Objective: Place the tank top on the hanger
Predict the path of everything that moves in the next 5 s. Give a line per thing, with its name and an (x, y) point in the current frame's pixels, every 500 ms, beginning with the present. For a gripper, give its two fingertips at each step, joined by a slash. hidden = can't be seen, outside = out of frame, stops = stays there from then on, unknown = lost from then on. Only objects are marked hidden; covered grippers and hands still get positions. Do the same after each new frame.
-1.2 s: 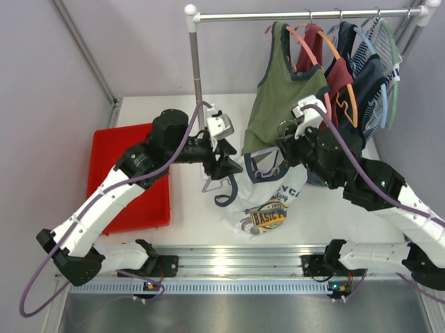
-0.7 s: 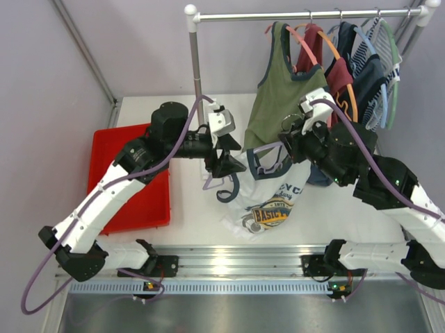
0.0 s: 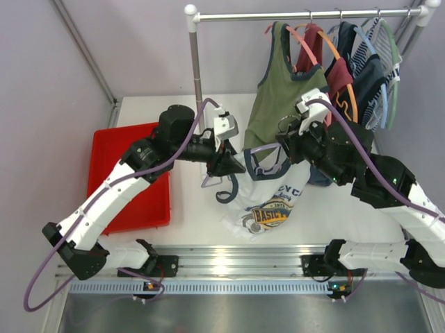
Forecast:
white printed tank top: (264, 191) (264, 191) (259, 187) (252, 170) (237, 143) (213, 133) (220, 147) (224, 143) (229, 133) stops
lavender plastic hanger: (259, 155) (259, 156) (253, 151) (244, 128) (224, 83) (205, 74) (217, 86) (225, 78) (234, 64) (238, 66) (240, 67)
robot's left gripper: (244, 164)/(245, 170) (244, 169)/(245, 173) (235, 171)/(236, 175) (214, 148)/(216, 152) (189, 114)/(192, 117) (179, 113)/(183, 116) (202, 120)/(205, 122) (213, 94)/(217, 95) (223, 80)/(227, 82) (227, 85)/(231, 86) (211, 76)/(237, 84)
robot's right gripper: (278, 134)/(278, 134) (275, 136)/(277, 135) (267, 141)/(292, 127) (291, 135)/(319, 123) (294, 129)/(322, 118) (293, 135)/(321, 125) (283, 164)/(309, 156) (279, 170)/(304, 162) (279, 170)/(304, 162) stops

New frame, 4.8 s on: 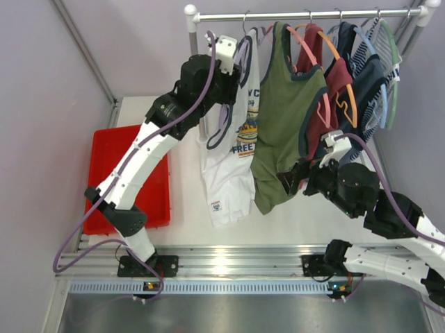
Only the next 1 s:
robot's left gripper: (220, 80)/(236, 85) (186, 100)/(212, 108) (180, 171)/(200, 176)
robot's right gripper: (278, 173)/(303, 165) (279, 179)/(304, 171) (274, 188)/(299, 181)

